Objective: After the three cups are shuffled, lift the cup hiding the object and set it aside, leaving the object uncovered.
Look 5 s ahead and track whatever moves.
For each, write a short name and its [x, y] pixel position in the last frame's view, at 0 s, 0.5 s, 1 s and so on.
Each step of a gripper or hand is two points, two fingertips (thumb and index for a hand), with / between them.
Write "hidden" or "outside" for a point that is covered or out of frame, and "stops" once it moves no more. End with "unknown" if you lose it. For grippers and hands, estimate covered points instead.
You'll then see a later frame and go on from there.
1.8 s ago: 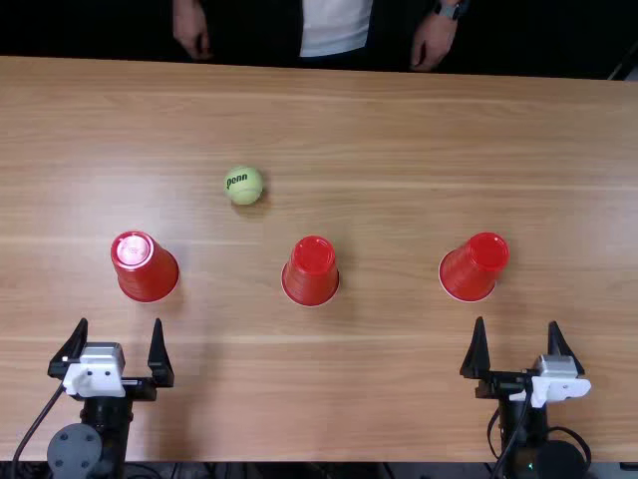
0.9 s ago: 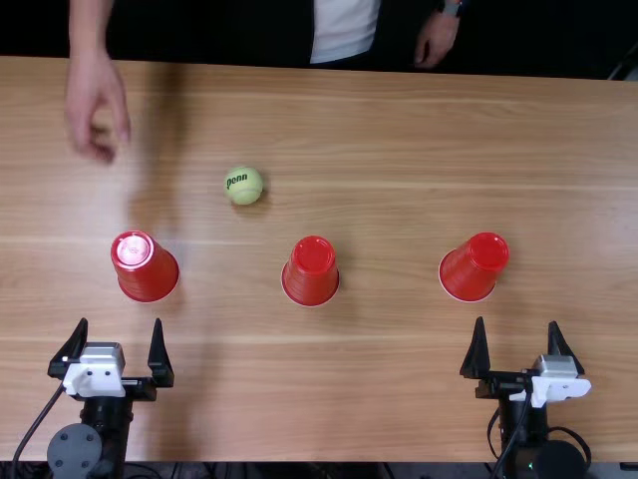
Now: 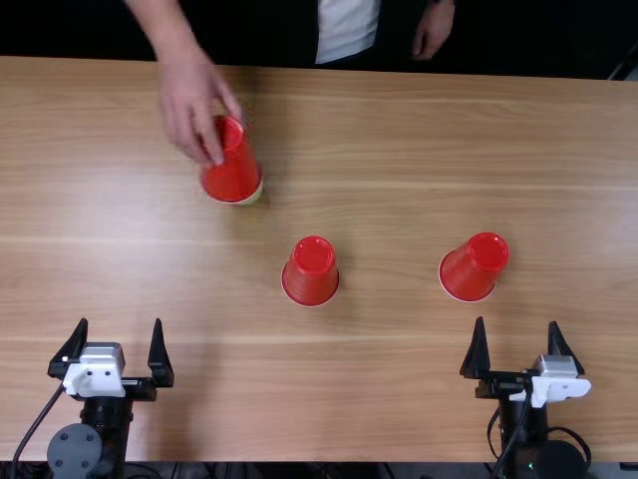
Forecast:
red plastic cup: [231, 161] [197, 208] [166, 236] [144, 254] [147, 263] [188, 306] [357, 331] [456, 278] [462, 273] [460, 271] [421, 249]
red plastic cup: [310, 271] [310, 271] [310, 271] [310, 271] [310, 271] [310, 271] [310, 271] [310, 271] [310, 271] [312, 274] [352, 302]
red plastic cup: [474, 267] [474, 267] [474, 267] [474, 267] [465, 261] [400, 228] [221, 221] [152, 256] [148, 260] stops
hand on the left: [241, 122]/[218, 163] [209, 180]/[181, 214] [169, 191]/[147, 223] [144, 194]/[128, 231] [150, 195]/[141, 243] [188, 233]/[187, 284] [319, 286]/[348, 323] [417, 245]/[456, 273] [370, 207]/[407, 219] [263, 220]/[294, 249] [313, 259]/[343, 289]
hand on the right: [417, 53]/[422, 59] [422, 49]/[427, 55] [427, 70]/[440, 88] [437, 129]/[460, 160] [444, 203]/[472, 242] [393, 166]/[403, 207] [233, 152]/[209, 198] [166, 179]/[131, 224] [258, 154]/[241, 180] [451, 203]/[477, 240] [416, 187]/[426, 224]

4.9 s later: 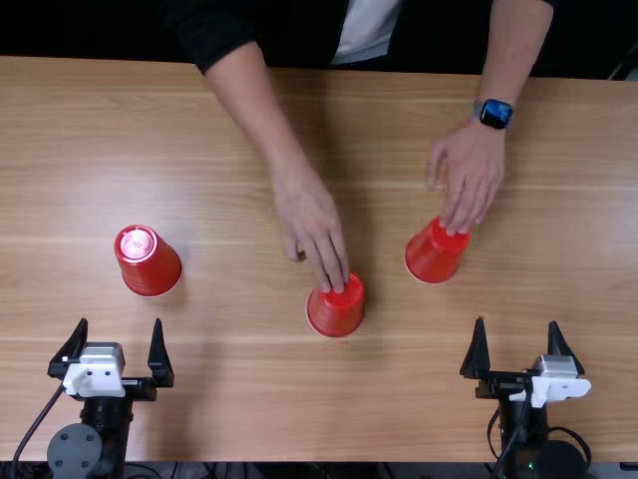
red plastic cup: [438, 249] [311, 244] [305, 251] [308, 260] stops
red plastic cup: [336, 304] [454, 288] [463, 273] [465, 258] [466, 251] [466, 251] [466, 251] [466, 251] [466, 251] [466, 251] hidden
hand on the left: [296, 259]/[326, 290] [419, 253]/[455, 277] [357, 161]/[378, 183] [281, 62]/[286, 83] [242, 23]/[239, 38] [249, 25]/[244, 34] [252, 26]/[248, 35] [247, 34]/[243, 44] stops
hand on the right: [432, 189]/[445, 225] [311, 175]/[309, 217] [352, 124]/[350, 156] [404, 71]/[403, 90] [444, 54]/[448, 63] [471, 52]/[475, 58] [469, 42]/[468, 50] [454, 42]/[453, 50] stops
robot's left gripper: [89, 318]/[159, 319] [89, 318]/[159, 319] [89, 318]/[159, 319] [89, 318]/[159, 319] [89, 318]/[159, 319] [86, 318]/[156, 319] [62, 310]/[141, 310] [49, 319]/[134, 318] [46, 345]/[131, 345] [49, 344]/[134, 343] [52, 338]/[136, 337]
robot's right gripper: [481, 317]/[551, 320] [481, 317]/[551, 320] [481, 317]/[551, 320] [481, 317]/[551, 320] [481, 317]/[551, 320] [492, 316]/[567, 319] [515, 305]/[598, 308] [516, 296]/[599, 298] [500, 313]/[581, 311] [473, 309]/[549, 299] [406, 273]/[474, 249]

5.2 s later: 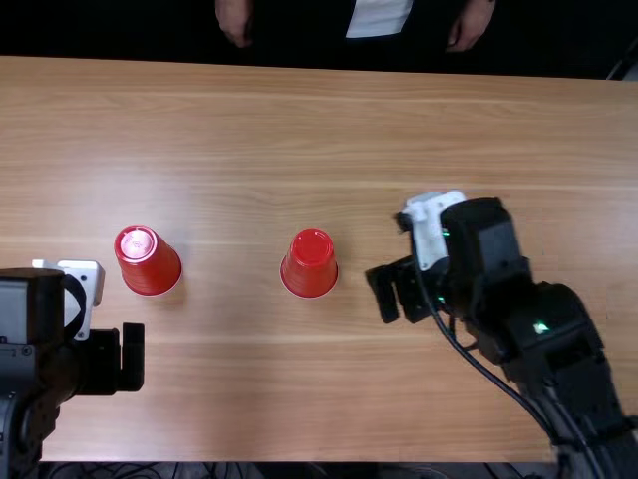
red plastic cup: [309, 263] [309, 263] [309, 263] [309, 263] [309, 263] [311, 262] [312, 242] [335, 265] [366, 306] [381, 333] [376, 332]
robot's left gripper: [52, 337]/[136, 336] [54, 331]/[137, 330] [58, 336]/[139, 336] [58, 337]/[139, 337] [58, 338]/[140, 338] [59, 339]/[140, 339] [62, 339]/[143, 340] [65, 339]/[145, 341] stops
robot's right gripper: [362, 274]/[424, 242] [305, 273]/[360, 237] [295, 271]/[347, 237] [282, 257]/[333, 226] [283, 267]/[330, 237] [292, 261]/[321, 243] [295, 243]/[327, 223] [352, 264]/[387, 246] [371, 328]/[403, 310] [365, 330]/[404, 309] [358, 329]/[406, 303]

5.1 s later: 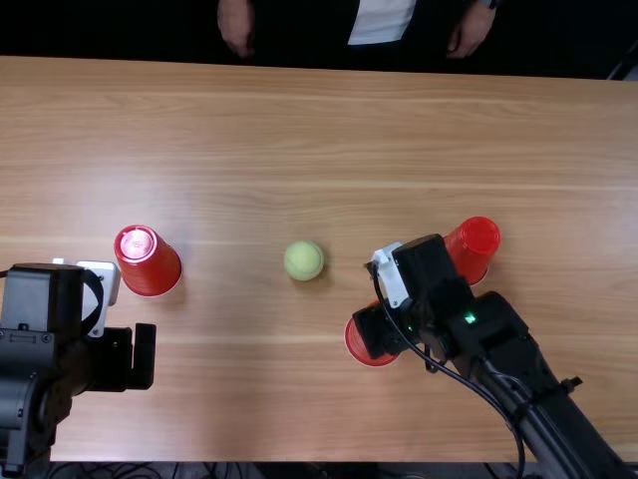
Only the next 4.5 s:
hand on the left: [251, 46]/[245, 56] [251, 46]/[245, 56] [254, 49]/[247, 58] [256, 52]/[248, 61] [257, 54]/[248, 62] [250, 46]/[241, 54] [246, 40]/[239, 47] [271, 43]/[263, 50] [296, 46]/[287, 53] [312, 48]/[303, 55]
hand on the right: [451, 50]/[450, 58] [451, 50]/[449, 58] [455, 50]/[453, 58] [460, 50]/[458, 57] [463, 51]/[461, 58] [461, 56]/[459, 63] [462, 61]/[461, 67] [483, 65]/[485, 70] [504, 68]/[509, 73] [518, 70]/[525, 75]
robot's left gripper: [67, 338]/[147, 340] [66, 338]/[147, 340] [65, 352]/[145, 354] [64, 388]/[143, 390] [71, 394]/[147, 396] [82, 381]/[154, 383] [86, 315]/[158, 318] [96, 316]/[165, 319] stops
robot's right gripper: [356, 323]/[406, 295] [403, 304]/[466, 280] [463, 347]/[535, 334] [484, 389]/[558, 385] [483, 411]/[559, 408] [479, 399]/[553, 396] [483, 330]/[559, 327] [470, 319]/[540, 316] stops

